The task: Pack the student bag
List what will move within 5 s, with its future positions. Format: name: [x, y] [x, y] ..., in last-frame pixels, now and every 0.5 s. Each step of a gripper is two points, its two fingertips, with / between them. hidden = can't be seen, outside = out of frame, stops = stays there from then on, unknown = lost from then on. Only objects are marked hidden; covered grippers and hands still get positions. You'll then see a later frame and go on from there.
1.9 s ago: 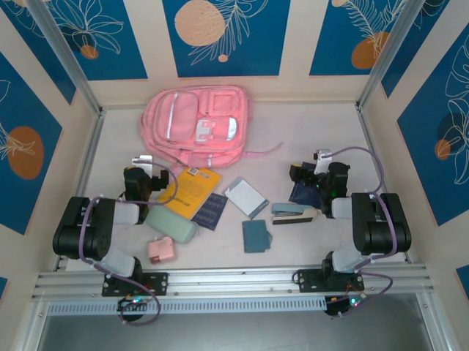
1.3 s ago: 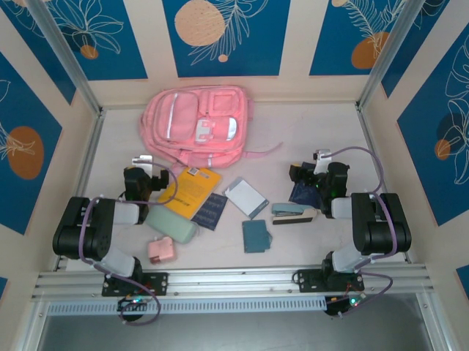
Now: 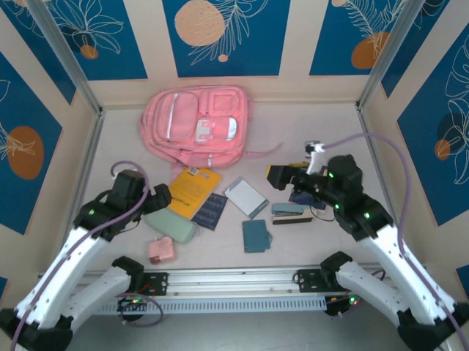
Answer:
pink backpack: [195, 127] [195, 127] [195, 127] [197, 126] [204, 123] [212, 120] [223, 118] [250, 140] [262, 159] [262, 173] [262, 173]
robot's left gripper: [136, 203]/[164, 193] [141, 174]/[165, 159] [150, 161]/[164, 143] [170, 149]/[171, 148] [176, 145]/[176, 145] [187, 134]/[187, 134] [197, 140]/[197, 140] [220, 155]/[220, 155] [233, 201]/[233, 201] [214, 203]/[232, 201] [216, 185]/[222, 183]
robot's right gripper: [267, 167]/[288, 165] [254, 188]/[278, 191] [268, 178]/[284, 191] [265, 178]/[275, 188] [257, 166]/[270, 178] [246, 140]/[258, 158] [259, 141]/[260, 143] [289, 149]/[289, 150] [291, 187]/[309, 201] [270, 174]/[284, 176] [255, 170]/[265, 173]

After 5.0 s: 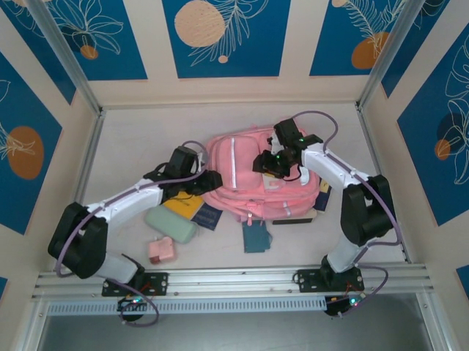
pink backpack: [262, 173] [262, 173] [259, 173] [253, 169] [251, 169] [251, 169] [252, 169] stops
robot's left gripper: [216, 185]/[222, 183] [220, 185]/[226, 182] [218, 184]/[226, 181] [225, 208]/[234, 209] [231, 215]/[240, 217] [232, 211]/[237, 213] [231, 211]/[232, 211] [224, 210]/[225, 211] [216, 204]/[217, 205] [216, 204]/[217, 204] [206, 199]/[207, 199]
robot's right gripper: [255, 170]/[265, 173] [249, 177]/[258, 180] [252, 174]/[252, 174] [250, 164]/[250, 164] [249, 164]/[249, 164] [249, 165]/[249, 165] [249, 165]/[250, 166] stops

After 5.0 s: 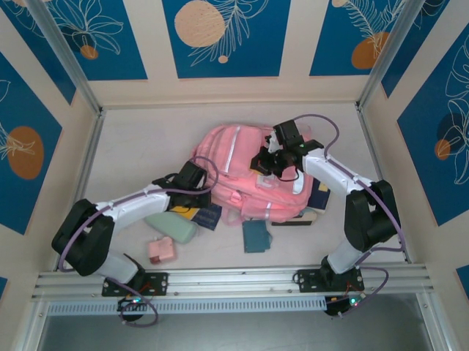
pink backpack: [254, 172] [262, 171] [268, 169] [257, 157] [253, 153] [255, 152] [256, 152] [259, 152] stops
robot's left gripper: [206, 199]/[207, 199] [218, 201]/[219, 201] [240, 198]/[241, 198] [243, 200]/[243, 200] [256, 195]/[256, 195] [257, 196]/[257, 196] [253, 196]/[253, 196] [241, 198]/[247, 199] [252, 192]/[267, 198] [253, 191]/[267, 198] [253, 190]/[259, 194]
robot's right gripper: [251, 168]/[252, 168] [271, 168]/[289, 177] [290, 205]/[300, 219] [293, 184]/[297, 190] [290, 162]/[300, 178] [270, 173]/[276, 193] [275, 183]/[275, 183] stops

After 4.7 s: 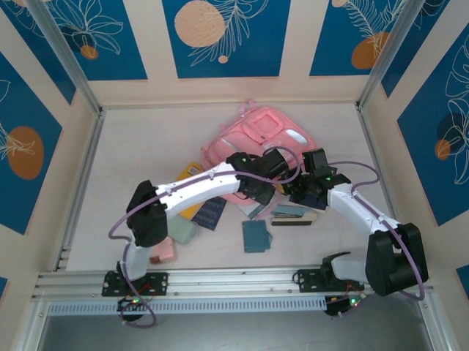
pink backpack: [260, 154] [260, 154] [261, 154] [263, 153] [260, 148] [256, 144] [258, 146] [260, 149] [262, 150] [263, 152] [265, 154]
robot's left gripper: [253, 190]/[265, 197] [255, 191]/[256, 191] [248, 193]/[248, 193] [221, 193]/[221, 193] [220, 181]/[220, 181] [247, 179]/[247, 179] [255, 184]/[255, 184] [254, 190]/[254, 190] [240, 189]/[240, 189] [230, 182]/[230, 182] [247, 180]/[247, 180]
robot's right gripper: [278, 184]/[278, 184] [278, 184]/[278, 184] [280, 184]/[280, 184] [287, 183]/[288, 184] [284, 157]/[286, 162] [285, 155]/[293, 168] [270, 172]/[279, 187] [273, 182]/[273, 182] [280, 180]/[280, 180] [288, 177]/[288, 177] [289, 165]/[297, 176]

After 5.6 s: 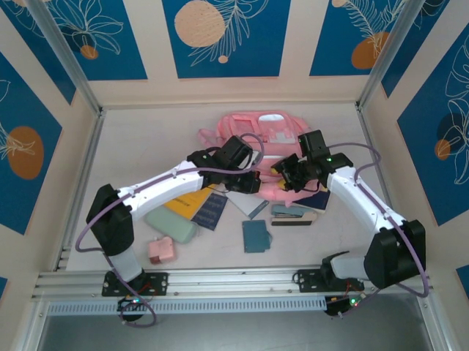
pink backpack: [267, 156] [267, 156] [270, 156] [271, 156] [267, 150] [230, 133] [200, 132] stops
robot's left gripper: [259, 189]/[259, 189] [254, 188]/[254, 188] [238, 183]/[238, 183] [227, 166]/[227, 166] [220, 146]/[220, 146] [194, 138]/[194, 138] [193, 160]/[193, 160] [178, 161]/[190, 154] [171, 156]/[187, 147] [164, 195]/[184, 186] [194, 208]/[213, 206]
robot's right gripper: [273, 172]/[278, 181] [278, 178]/[278, 178] [284, 177]/[284, 177] [287, 174]/[287, 174] [282, 143]/[282, 143] [255, 108]/[255, 108] [230, 110]/[248, 114] [249, 119]/[273, 117] [274, 162]/[299, 161] [256, 186]/[277, 187] [282, 194]/[299, 205]

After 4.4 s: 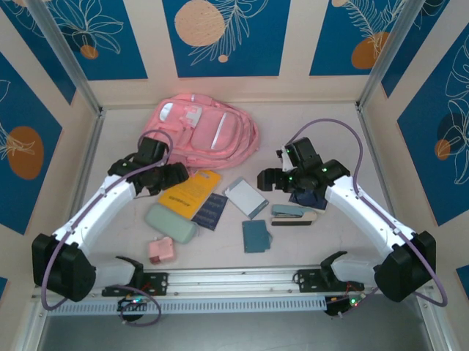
pink backpack: [199, 132] [199, 132] [199, 132] [199, 132] [199, 132] [199, 132] [199, 132] [199, 132] [199, 132] [202, 132] [212, 137]
light blue stapler: [292, 211] [292, 211] [292, 211] [290, 209] [287, 206] [287, 206] [288, 203] [289, 197] [288, 195] [289, 194] [284, 171]
beige and black stapler: [294, 220] [294, 220] [294, 220] [293, 218] [291, 215] [291, 214] [293, 211] [295, 205] [294, 203] [295, 202] [290, 179]
robot's left gripper: [165, 185]/[184, 176] [189, 206]/[209, 203] [199, 203]/[218, 201] [198, 201]/[217, 199] [198, 201]/[217, 199] [198, 198]/[218, 197] [208, 163]/[228, 161] [215, 129]/[234, 131] [210, 136]/[227, 137] [227, 135]/[227, 135] [221, 115]/[221, 115]
robot's right gripper: [261, 183]/[282, 184] [270, 188]/[291, 196] [290, 207]/[300, 220] [290, 216]/[295, 228] [291, 212]/[294, 222] [290, 211]/[293, 220] [295, 214]/[296, 216] [295, 202]/[296, 204] [293, 201]/[295, 203] [295, 200]/[296, 201] [292, 176]/[293, 177]

